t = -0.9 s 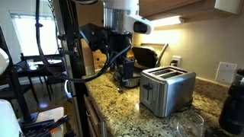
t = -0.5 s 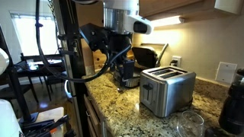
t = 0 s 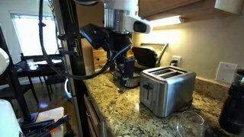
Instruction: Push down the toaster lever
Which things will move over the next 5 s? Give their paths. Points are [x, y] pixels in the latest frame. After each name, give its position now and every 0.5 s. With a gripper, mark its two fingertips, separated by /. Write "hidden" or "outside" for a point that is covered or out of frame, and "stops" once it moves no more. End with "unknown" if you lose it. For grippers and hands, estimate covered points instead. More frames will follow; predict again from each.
black toaster lever: [148, 87] [148, 87] [148, 87] [148, 87] [148, 87] [148, 87] [148, 87] [147, 91] [147, 94] [147, 98] [147, 97]
gripper: [123, 84]/[113, 72] [137, 78]/[123, 71] [152, 77]/[139, 72] [153, 77]/[141, 71] [153, 77]/[141, 71] [149, 84]/[139, 78] [149, 87]/[144, 84] [146, 89]/[146, 89] [146, 94]/[146, 93] [146, 99]/[146, 98] [146, 96]/[145, 95]

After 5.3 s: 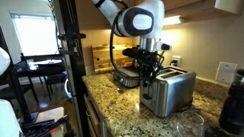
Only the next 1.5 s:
gripper: [145, 87]/[145, 87] [149, 74]/[145, 72] [151, 69]/[140, 66] [151, 66]/[136, 62]

